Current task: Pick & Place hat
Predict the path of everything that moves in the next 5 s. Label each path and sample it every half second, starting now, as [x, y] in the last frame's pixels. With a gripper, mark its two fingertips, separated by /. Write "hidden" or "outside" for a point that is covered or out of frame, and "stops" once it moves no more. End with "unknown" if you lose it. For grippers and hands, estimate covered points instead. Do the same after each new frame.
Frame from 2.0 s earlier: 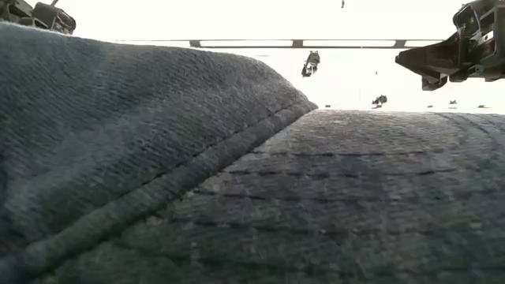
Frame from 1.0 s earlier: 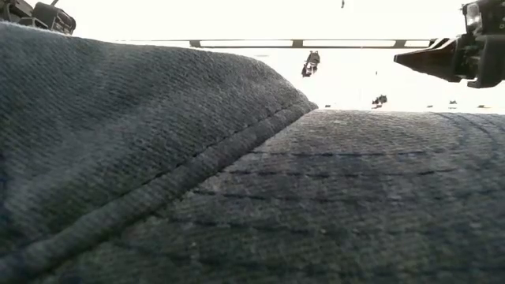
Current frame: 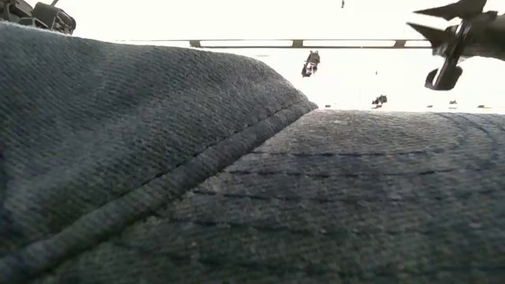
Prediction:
robot's right gripper: [406, 11]/[403, 19] [483, 93]/[482, 100] outside outside outside outside outside outside outside outside outside

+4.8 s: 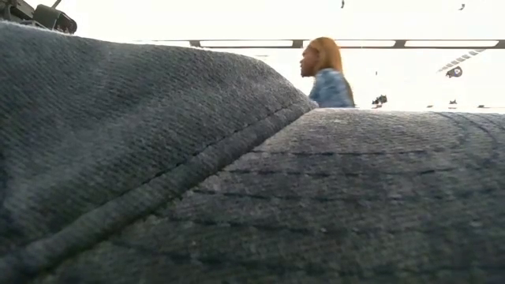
olive green cap: hidden hidden [442, 51] [370, 34] hidden [312, 2] [317, 4] [318, 8] [323, 19] [330, 31] [334, 37]
robot's left gripper: [130, 64]/[123, 58] [130, 64]/[123, 58] [130, 64]/[123, 58] [130, 64]/[123, 58] [130, 64]/[123, 58] [130, 67]/[123, 62] [129, 66]/[122, 53] [132, 79]/[129, 67] [134, 61]/[133, 44] [151, 13]/outside [264, 33]/[266, 22]

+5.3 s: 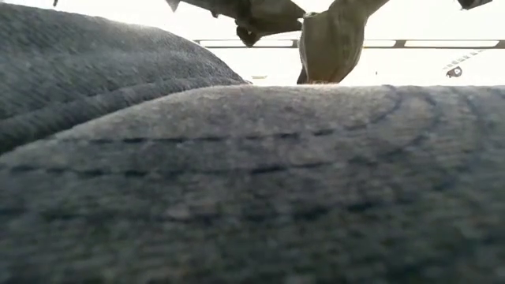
olive green cap: [335, 43] [334, 50] [333, 57] [343, 80] hidden hidden hidden hidden hidden hidden hidden
robot's left gripper: [305, 18]/[307, 7] [336, 26]/[340, 17] [312, 32]/[315, 25] [266, 20]/[270, 13] [239, 28]/[245, 21] [236, 36]/[242, 30] [239, 34]/[244, 26] [223, 27]/[218, 6] [197, 61]/[178, 53] [225, 69]/[203, 70] [230, 92]/[209, 96]
robot's right gripper: outside [381, 2]/[381, 2] [377, 23]/[377, 23] [365, 64]/[365, 64] [340, 112]/[340, 112] [329, 131]/[329, 130] [341, 128]/[338, 120] [385, 82]/[388, 97] [384, 83]/[389, 104] stops

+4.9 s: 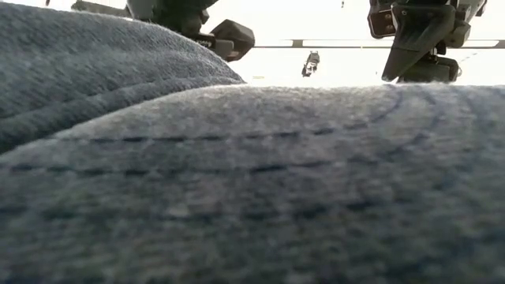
grey-blue denim cap: [229, 167] [235, 169] [235, 169] [236, 169] [239, 169] [239, 169] [239, 169] [239, 169] [239, 166] stops
olive green cap: hidden [262, 60] [265, 66] [272, 49] [375, 14] [402, 6] [379, 25] [376, 28] [336, 51] [367, 50] [387, 42]
robot's left gripper: [227, 94]/[204, 97] [248, 30]/[246, 30] [236, 26]/[236, 25] outside outside outside outside outside outside outside [312, 31]/[310, 28]
robot's right gripper: [386, 83]/[391, 104] [395, 46]/[392, 69] [480, 28]/[472, 51] [500, 28]/[497, 54] outside [479, 5]/[480, 34] outside outside outside outside outside

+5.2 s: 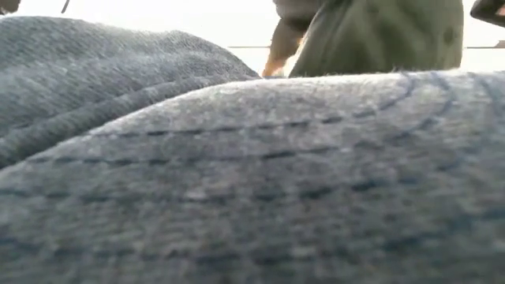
olive green cap: [379, 41] [382, 47] [386, 44] [390, 38] [400, 34] [407, 33] [391, 32] [360, 43] [329, 72] [322, 82] [324, 87]
robot's left gripper: outside outside outside outside outside outside outside outside outside outside [250, 0]/outside
robot's right gripper: outside outside outside outside outside outside outside [344, 13]/[344, 13] [320, 72]/[320, 72] [320, 65]/[320, 65] [319, 102]/[319, 102]

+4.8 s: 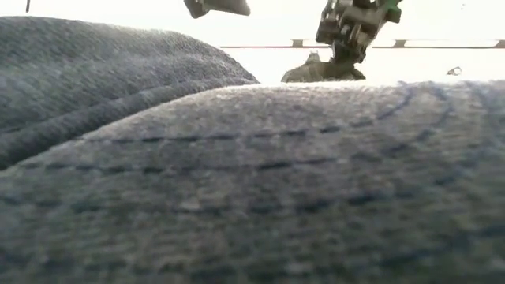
robot's left gripper: outside [250, 5]/[251, 2] [263, 14]/[264, 12] [274, 58]/[274, 57] [273, 99]/[274, 98] [275, 105]/[276, 105] [271, 108]/[271, 108] [299, 124]/[300, 123] [284, 111]/[285, 110] [264, 58]/[265, 54] [162, 53]/[160, 50]
robot's right gripper: [325, 85]/[325, 85] [319, 121]/[319, 122] [310, 120]/[313, 123] [350, 114]/[361, 119] [356, 143]/[364, 144] [341, 163]/[346, 163] [354, 150]/[360, 148] [365, 129]/[370, 128] [380, 103]/[384, 106] [436, 84]/[431, 99] [429, 103]/[425, 122]

